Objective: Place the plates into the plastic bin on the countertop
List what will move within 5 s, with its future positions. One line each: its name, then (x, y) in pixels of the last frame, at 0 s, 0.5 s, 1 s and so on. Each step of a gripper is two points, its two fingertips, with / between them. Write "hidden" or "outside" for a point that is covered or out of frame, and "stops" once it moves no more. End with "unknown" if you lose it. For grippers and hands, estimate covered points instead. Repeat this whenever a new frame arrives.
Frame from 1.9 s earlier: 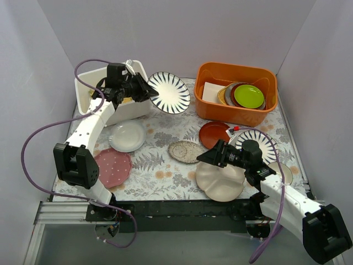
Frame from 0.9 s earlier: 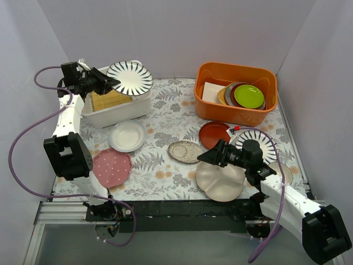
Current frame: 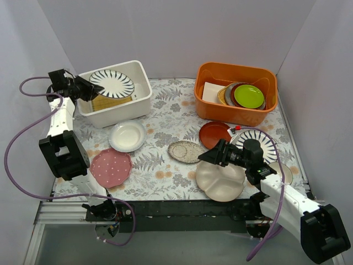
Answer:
blue-striped white plate: (111, 84) (111, 92) (113, 97) (112, 100) stops
robot's left gripper: (102, 90)/(103, 88) (103, 97)/(103, 95) (104, 102)/(105, 100) (105, 104)/(108, 98) (105, 109)/(111, 98) (103, 109)/(109, 98) (95, 100)/(103, 87) (98, 102)/(106, 88) (109, 87)/(121, 74) (137, 89)/(149, 78) (159, 102)/(173, 94)

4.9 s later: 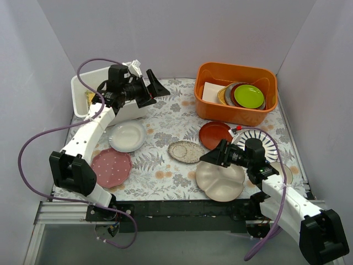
blue-striped white plate: (256, 147) (257, 149) (257, 150) (257, 151) (257, 151) (258, 151) (258, 153) (258, 154) (255, 155) (251, 155) (248, 154)
robot's left gripper: (157, 101)/(170, 92) (171, 113)/(186, 107) (184, 127)/(200, 124) (183, 132)/(199, 128) (182, 138)/(198, 133) (181, 138)/(197, 134) (180, 141)/(196, 136) (180, 142)/(196, 137) (180, 142)/(195, 137) (180, 142)/(196, 137) (192, 139)/(205, 133)
robot's right gripper: (200, 157)/(207, 159) (205, 150)/(216, 152) (220, 152)/(236, 156) (237, 151)/(254, 155) (236, 151)/(250, 153) (233, 155)/(247, 156) (238, 153)/(238, 153) (237, 154)/(238, 154) (236, 151)/(236, 151) (231, 151)/(231, 151) (227, 151)/(227, 151)

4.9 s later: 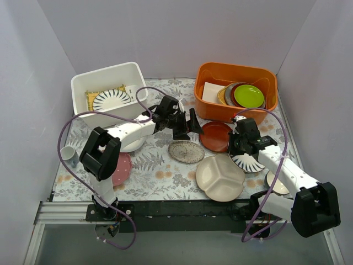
blue-striped white plate: (248, 154) (246, 153) (244, 152) (244, 152) (243, 153) (243, 153) (244, 155) (244, 155) (244, 155) (242, 154) (236, 149)
robot's left gripper: (190, 139)/(204, 133) (198, 139)/(211, 133) (205, 145)/(218, 139) (213, 145)/(226, 140) (218, 148)/(230, 143) (225, 150)/(233, 147) (230, 150)/(231, 149) (230, 151)/(231, 150) (230, 151)/(231, 150) (227, 148)/(229, 148) (223, 145)/(224, 144)
robot's right gripper: (227, 151)/(227, 151) (226, 150)/(226, 150) (225, 149)/(225, 149) (224, 150)/(224, 150) (224, 150)/(224, 150) (224, 152)/(224, 152) (224, 153)/(224, 153) (221, 152)/(228, 152) (222, 150)/(235, 149) (224, 148)/(241, 148) (226, 147)/(243, 146)

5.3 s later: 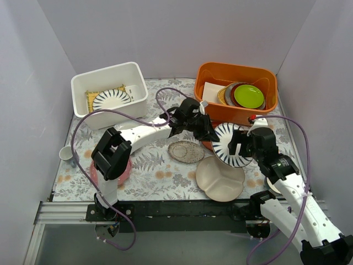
blue-striped white plate: (233, 145) (217, 138) (201, 128) (178, 111) (153, 92) (126, 80) (118, 83) (113, 87) (113, 95) (114, 99) (115, 100)
robot's left gripper: (217, 140)/(219, 139) (204, 133)/(206, 133) (186, 125)/(187, 124) (165, 110)/(167, 109) (138, 94)/(140, 93) (113, 85)/(114, 83) (102, 88)/(103, 86) (102, 96)/(103, 94) (102, 101)/(103, 99) (103, 104)/(104, 102) (105, 106)/(105, 104)
robot's right gripper: (229, 144)/(246, 145) (236, 141)/(254, 142) (237, 142)/(255, 144) (235, 145)/(252, 146) (234, 147)/(251, 148) (232, 147)/(249, 148) (230, 148)/(247, 148) stops

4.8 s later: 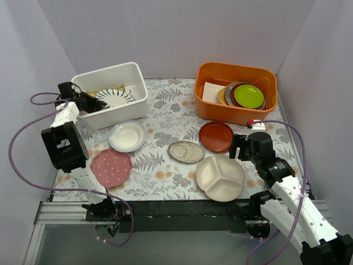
robot's left gripper: (104, 105)/(105, 103) (104, 108)/(106, 103) (101, 112)/(106, 101) (97, 114)/(104, 101) (88, 103)/(95, 89) (90, 100)/(97, 86) (113, 83)/(126, 70) (135, 93)/(149, 84) (150, 116)/(166, 109) (156, 137)/(172, 130) (169, 141)/(184, 135)
robot's right gripper: (229, 148)/(245, 148) (229, 148)/(245, 148) (229, 148)/(245, 148) (229, 149)/(245, 149) (228, 149)/(245, 149) (228, 149)/(245, 149) (227, 149)/(244, 149) (226, 149)/(243, 149) (224, 151)/(240, 150) (222, 152)/(238, 152) (222, 154)/(238, 153)

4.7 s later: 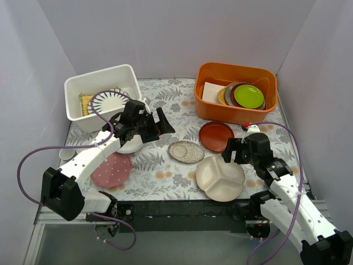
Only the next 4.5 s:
robot's left gripper: (159, 138)/(175, 131) (174, 142)/(188, 136) (175, 135)/(191, 129) (151, 122)/(167, 114) (141, 118)/(157, 110) (133, 117)/(151, 108) (131, 116)/(149, 108) (130, 117)/(149, 109) stops
robot's right gripper: (222, 154)/(238, 153) (222, 153)/(238, 153) (220, 155)/(235, 155) (207, 158)/(221, 157) (171, 164)/(184, 160) (139, 168)/(151, 165) (128, 167)/(138, 164) (123, 168)/(132, 166) (128, 168)/(133, 166) (131, 166)/(131, 166)

